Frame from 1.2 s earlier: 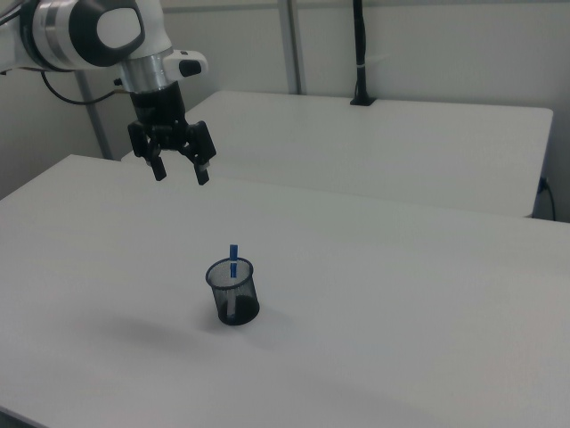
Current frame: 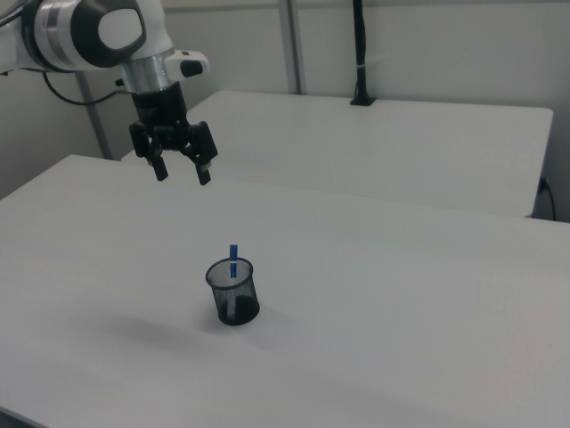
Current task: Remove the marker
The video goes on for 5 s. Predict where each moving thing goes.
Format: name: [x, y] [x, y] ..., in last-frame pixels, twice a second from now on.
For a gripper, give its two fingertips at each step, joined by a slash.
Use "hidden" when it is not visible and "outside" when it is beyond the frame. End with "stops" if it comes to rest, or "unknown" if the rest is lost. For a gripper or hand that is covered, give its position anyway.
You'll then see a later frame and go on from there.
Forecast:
blue and white marker: [232, 282] [232, 282] [232, 282] [232, 282] [232, 282] [233, 282] [234, 282] [234, 277] [225, 251] [217, 227] [171, 236]
gripper: [206, 183]/[167, 179] [207, 185]/[168, 181] [225, 191]/[186, 187] [251, 219]/[216, 216] [254, 240]/[223, 237] [246, 252]/[224, 250] [240, 254]/[232, 253] [240, 253]/[233, 252] [242, 226]/[234, 225] [221, 194]/[214, 194] [176, 205]/[168, 205]

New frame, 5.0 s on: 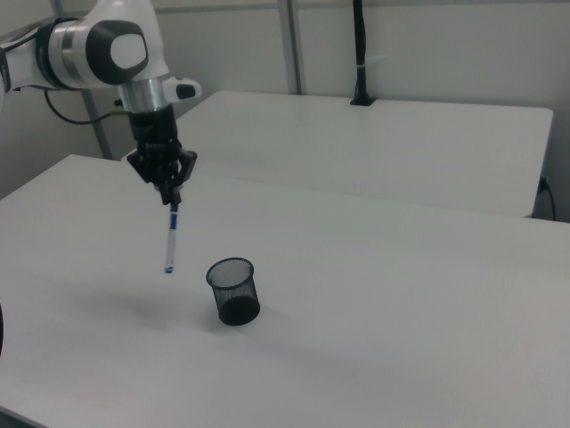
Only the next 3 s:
blue and white marker: [172, 235] [163, 266] [156, 286] [155, 290] [153, 293] [156, 295] [164, 297]
gripper: [178, 204]/[171, 203] [155, 235]/[148, 234] [172, 260]/[166, 259] [183, 257]/[159, 252] [185, 202]/[151, 197] [190, 171]/[157, 164] [193, 171]/[159, 164]

